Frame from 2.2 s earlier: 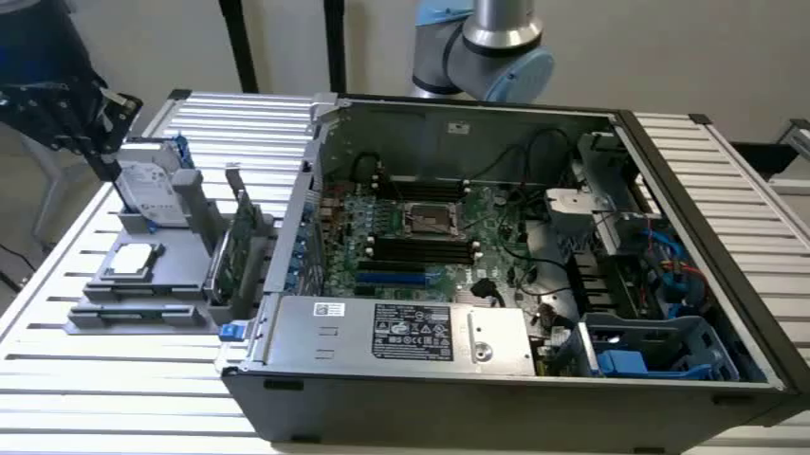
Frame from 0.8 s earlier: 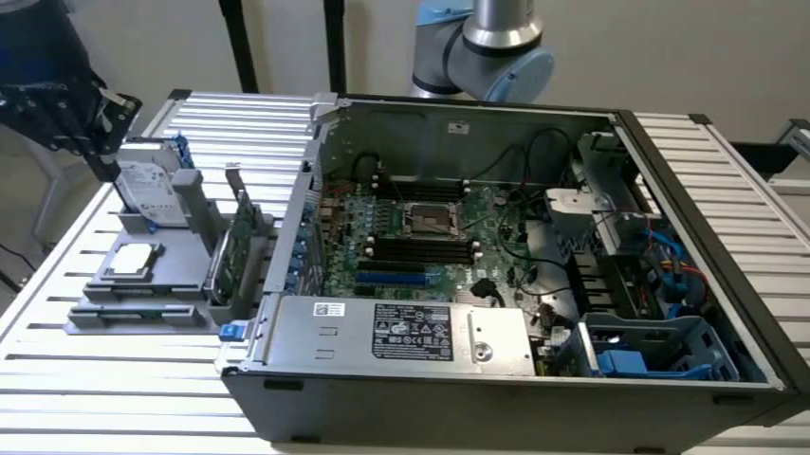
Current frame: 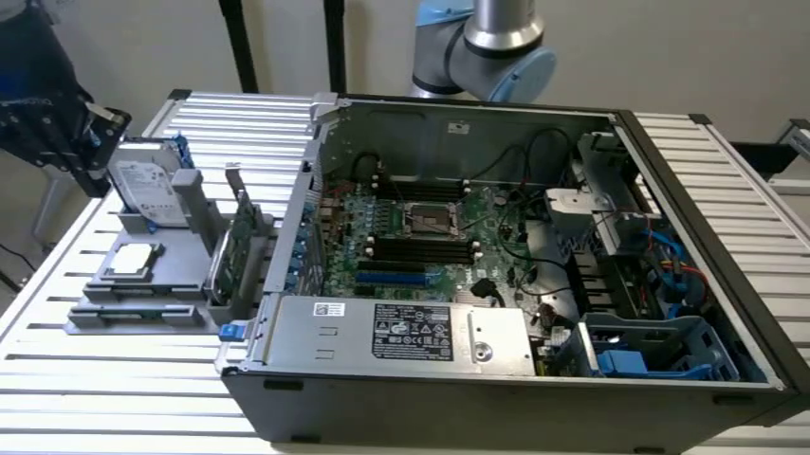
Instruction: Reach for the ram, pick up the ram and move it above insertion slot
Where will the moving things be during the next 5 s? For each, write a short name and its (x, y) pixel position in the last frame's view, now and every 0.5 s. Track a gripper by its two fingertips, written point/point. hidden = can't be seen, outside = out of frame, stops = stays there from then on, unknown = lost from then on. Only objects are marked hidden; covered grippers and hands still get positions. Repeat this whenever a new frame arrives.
gripper: (106, 188)/(105, 188) (98, 202)/(97, 202) (92, 213)/(91, 213) stops

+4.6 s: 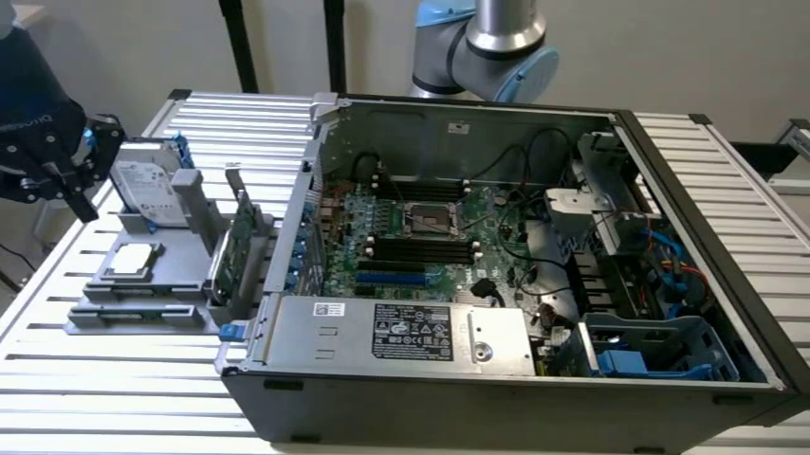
gripper: (93, 217)/(93, 217) (94, 219)/(93, 219) (95, 222)/(94, 222) (96, 225)/(95, 226) (97, 228)/(97, 229) (99, 232)/(98, 232) (99, 234)/(99, 235) (100, 237)/(100, 237) stops

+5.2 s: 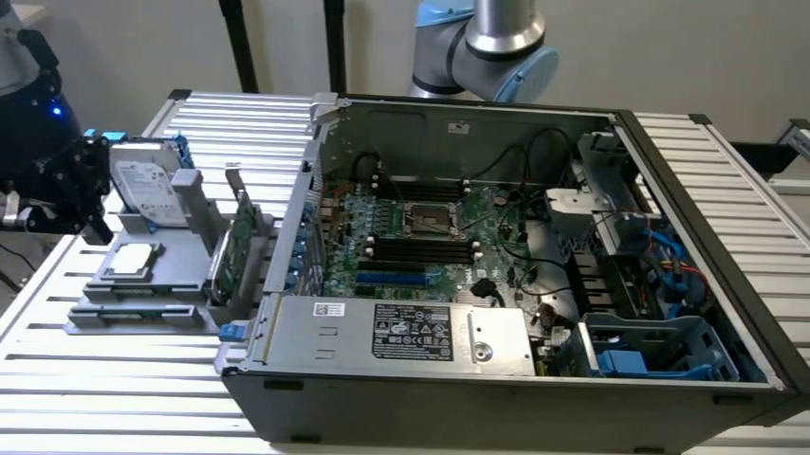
gripper: (104, 243)/(104, 243) (106, 245)/(106, 245) (106, 245)/(106, 246) (107, 245)/(106, 246) (111, 238)/(102, 254) (115, 238)/(101, 264) (117, 246)/(104, 272) (119, 255)/(106, 280) (121, 262)/(109, 287) (123, 269)/(112, 294) (126, 275)/(116, 300)

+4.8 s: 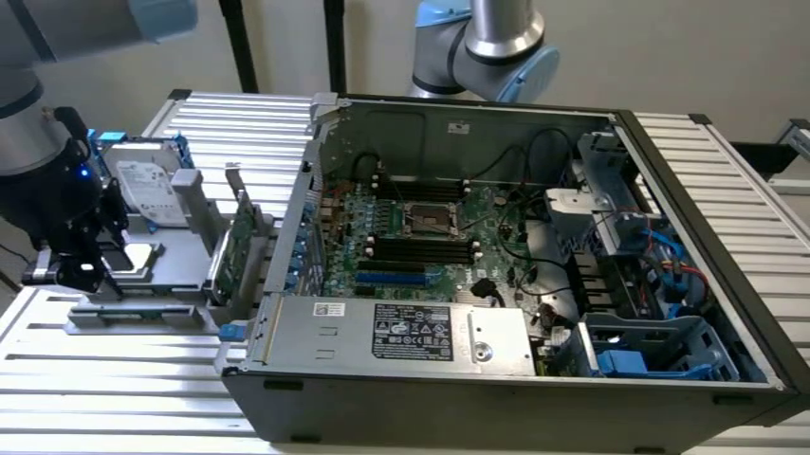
gripper: (125, 272)/(114, 298) (128, 278)/(118, 304) (130, 283)/(121, 309) (133, 288)/(124, 314) (136, 293)/(128, 318) (139, 297)/(131, 322) (142, 302)/(134, 326) (144, 303)/(136, 328) stops

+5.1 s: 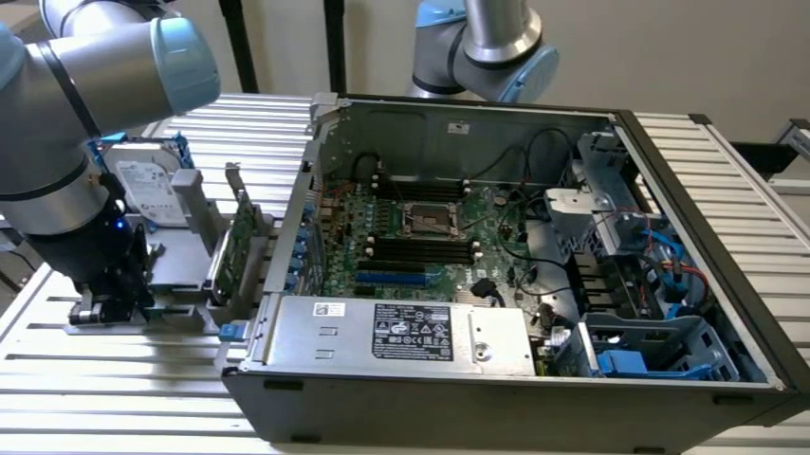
green RAM stick: (133, 315) (133, 314) (133, 313) (133, 313) (131, 311) (126, 303) (124, 293) (123, 283) (121, 272) (124, 260) (133, 246)
gripper: (147, 307)/(140, 330) (144, 316)/(143, 321) (144, 317)/(143, 320) (144, 317)/(143, 320) (143, 316)/(142, 319) (139, 311)/(139, 314) (132, 300)/(131, 303) (126, 289)/(125, 292) (128, 277)/(127, 280) (137, 265)/(136, 268) (150, 252)/(149, 255)

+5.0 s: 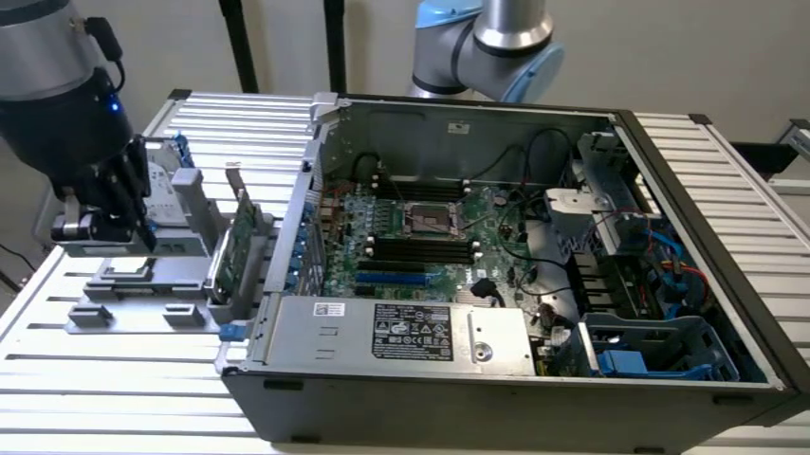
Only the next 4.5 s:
green RAM stick: (133, 246) (145, 231) (159, 215) (175, 200) (201, 198) (228, 196) (254, 195) (282, 193) (309, 192) (337, 191)
gripper: (150, 252)/(149, 255) (167, 237)/(166, 240) (184, 220)/(184, 223) (203, 203)/(202, 207) (228, 196)/(227, 199) (255, 196)/(255, 199) (282, 195)/(282, 198) (309, 195)/(309, 198) (335, 195)/(336, 198) (362, 193)/(362, 196)

